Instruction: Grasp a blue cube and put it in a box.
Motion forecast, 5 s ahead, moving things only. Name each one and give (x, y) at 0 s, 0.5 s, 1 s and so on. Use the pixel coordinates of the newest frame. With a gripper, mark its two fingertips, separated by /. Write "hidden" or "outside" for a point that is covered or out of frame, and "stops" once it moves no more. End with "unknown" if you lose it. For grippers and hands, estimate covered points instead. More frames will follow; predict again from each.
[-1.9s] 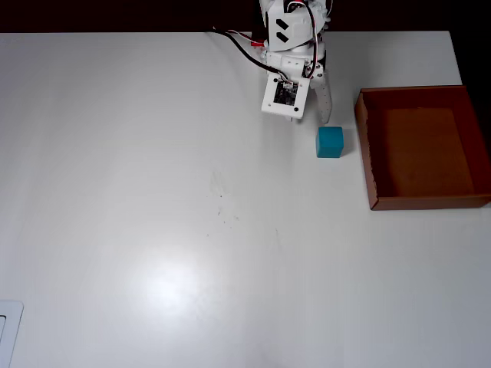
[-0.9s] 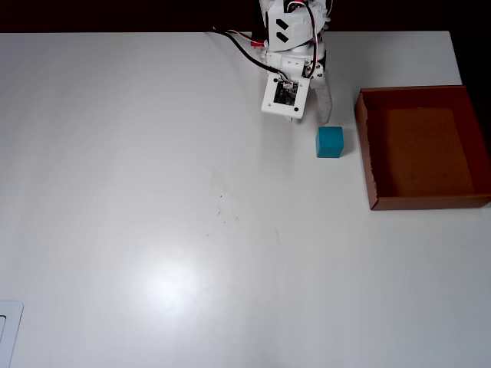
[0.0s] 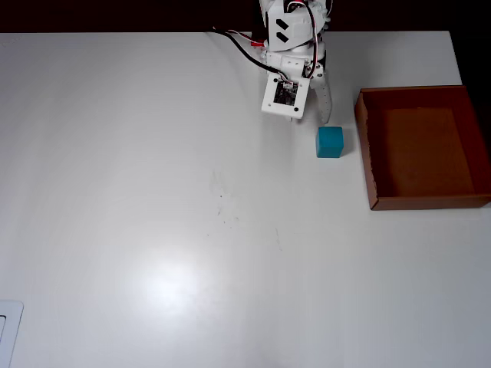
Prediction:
blue cube: (330, 142) (330, 142) (330, 142) hidden hidden hidden (330, 143) hidden hidden hidden (416, 100)
gripper: (296, 119)/(305, 123) (301, 107)/(315, 111) (304, 101)/(319, 106) (302, 134)/(319, 140) (310, 142)/(328, 147) (318, 145)/(335, 150) (320, 148)/(328, 150) (321, 148)/(324, 149) (321, 149)/(324, 150) (344, 136)/(347, 138) (400, 103)/(404, 104)

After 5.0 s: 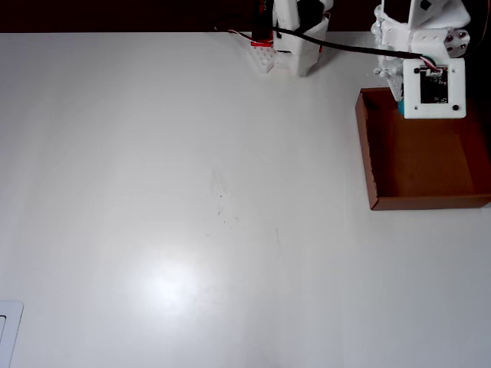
blue cube: (416, 100) (426, 116) (414, 137) (413, 142) stops
gripper: (400, 103)/(404, 104) (415, 115)/(418, 116) (404, 135)/(406, 136) (399, 147)/(403, 149) (398, 149)/(417, 159) (407, 139)/(432, 150) (394, 111)/(419, 119) (377, 98)/(401, 101) (357, 100)/(377, 102) (342, 110)/(359, 110) (350, 121)/(366, 121)

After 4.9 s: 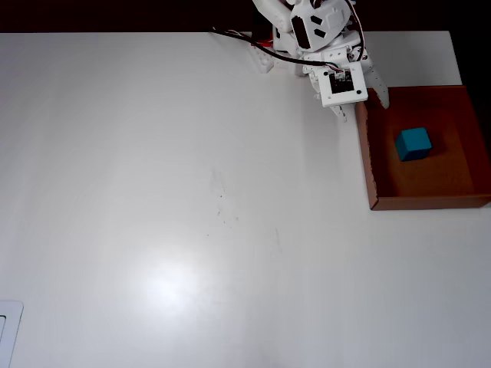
gripper: (348, 121)/(364, 121) (356, 113)/(368, 112) (356, 111)/(367, 110) stops

